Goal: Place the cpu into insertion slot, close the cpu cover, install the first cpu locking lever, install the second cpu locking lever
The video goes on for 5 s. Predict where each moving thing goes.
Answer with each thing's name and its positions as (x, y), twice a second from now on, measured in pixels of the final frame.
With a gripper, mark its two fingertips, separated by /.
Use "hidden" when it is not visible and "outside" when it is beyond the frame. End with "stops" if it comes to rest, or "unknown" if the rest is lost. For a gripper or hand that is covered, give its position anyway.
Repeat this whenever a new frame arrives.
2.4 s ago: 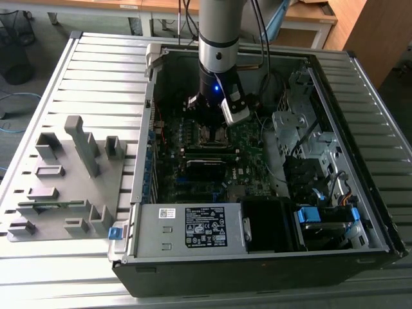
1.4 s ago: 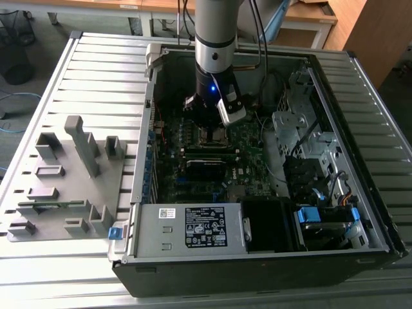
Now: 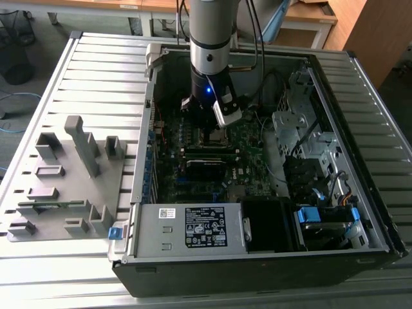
black robot gripper: (205, 142)/(208, 143) (203, 143)/(206, 144) (202, 143)/(205, 144) (202, 144)/(205, 145) (201, 144)/(205, 145) (201, 144)/(204, 146) (201, 145)/(204, 146) (200, 145)/(203, 146) stops

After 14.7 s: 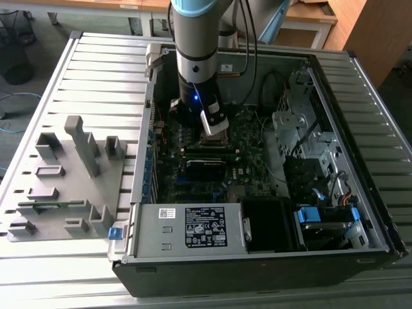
black robot gripper: (194, 142)/(198, 143) (195, 136)/(198, 138) (195, 133)/(198, 134) (196, 129)/(199, 131) (198, 126)/(201, 128) (201, 127)/(204, 128) (203, 129)/(206, 130) (204, 131)/(207, 133) (204, 134)/(207, 136) (204, 137)/(207, 139) (203, 140)/(206, 141)

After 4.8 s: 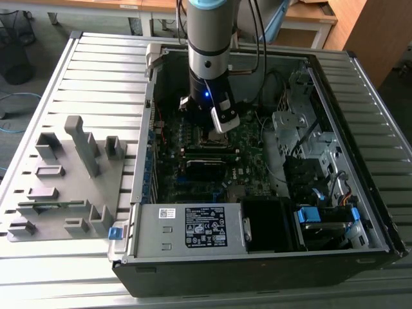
black robot gripper: (203, 139)/(207, 140) (202, 141)/(205, 143) (201, 144)/(204, 145) (200, 144)/(204, 145) (200, 144)/(203, 145) (200, 144)/(203, 145) (200, 144)/(203, 145) (200, 144)/(203, 145) (199, 145)/(202, 146) stops

